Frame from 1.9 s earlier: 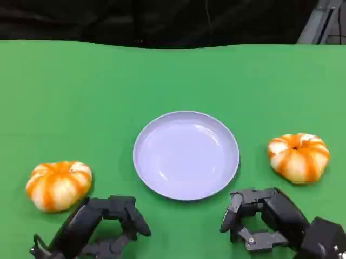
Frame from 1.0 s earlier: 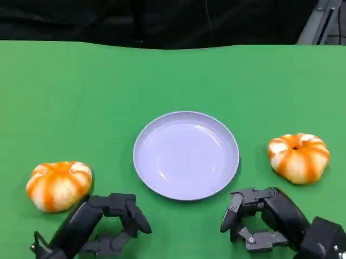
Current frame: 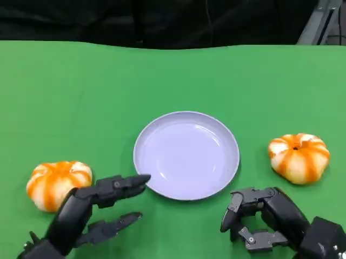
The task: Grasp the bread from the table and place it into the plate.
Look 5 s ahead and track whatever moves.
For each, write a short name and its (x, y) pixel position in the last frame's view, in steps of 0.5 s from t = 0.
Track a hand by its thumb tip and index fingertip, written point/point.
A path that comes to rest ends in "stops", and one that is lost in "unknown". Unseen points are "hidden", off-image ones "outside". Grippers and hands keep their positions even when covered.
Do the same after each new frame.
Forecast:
orange-striped bread roll: (59, 186) (59, 186) (59, 186) (59, 186) (59, 186) (58, 184) (57, 183) (57, 182) (56, 181) (56, 180) (52, 176)
left robot hand: (142, 215)/(150, 176) (125, 202)/(124, 147) (103, 193)/(96, 130) (90, 194)/(84, 133) (86, 201)/(81, 144) (84, 202)/(79, 149) (82, 203)/(76, 153) (80, 204)/(74, 156) (74, 202)/(74, 155) (70, 200)/(74, 154) (65, 191)/(71, 163)

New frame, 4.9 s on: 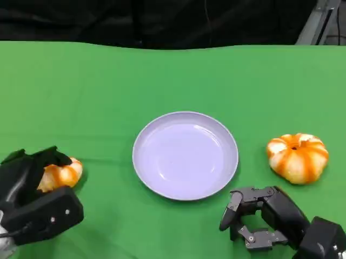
orange-striped bread roll: (52, 176) (51, 176) (59, 178) (70, 176) (82, 170) (90, 163) (107, 155) (124, 148) (143, 142) (160, 141) (175, 142)
left robot hand: (66, 191)/(71, 162) (63, 190)/(67, 168) (71, 195)/(73, 169) (82, 197)/(84, 169) (93, 193)/(97, 165) (99, 189)/(105, 161) (115, 180)/(121, 154) (131, 174)/(138, 148) (149, 168)/(156, 143) (164, 165)/(174, 140) (178, 164)/(189, 142)
right robot hand: (232, 222)/(221, 230) (232, 222)/(221, 230) (232, 222)/(221, 230) (232, 222)/(220, 230) (231, 222)/(220, 229) (230, 222)/(219, 229) (230, 222)/(218, 229) (229, 222)/(217, 230) (229, 223)/(217, 230) (228, 223)/(216, 231) (226, 223)/(214, 231)

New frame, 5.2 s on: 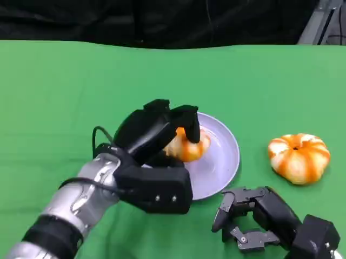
orange-striped bread roll: (182, 142) (186, 135) (181, 135) (178, 146) (180, 153) (187, 151) stops
lavender plate: (186, 155) (186, 155) (186, 155) (186, 155) (189, 156) (196, 150) stops
left robot hand: (183, 164)/(196, 142) (187, 154)/(200, 135) (180, 151)/(195, 134) (179, 159)/(194, 145) (187, 160)/(202, 149) (195, 156)/(211, 128) (202, 148)/(211, 119) (196, 140)/(208, 105) (175, 142)/(187, 104) (153, 143)/(165, 103) (137, 163)/(150, 122)

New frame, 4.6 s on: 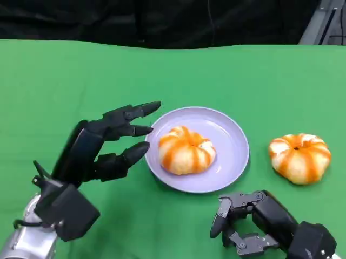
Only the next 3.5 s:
left robot hand: (149, 144)/(161, 103) (134, 168)/(147, 127) (123, 191)/(137, 149) (124, 205)/(136, 164) (130, 215)/(140, 175) (139, 222)/(146, 181) (137, 214)/(154, 215) (142, 219)/(158, 224)

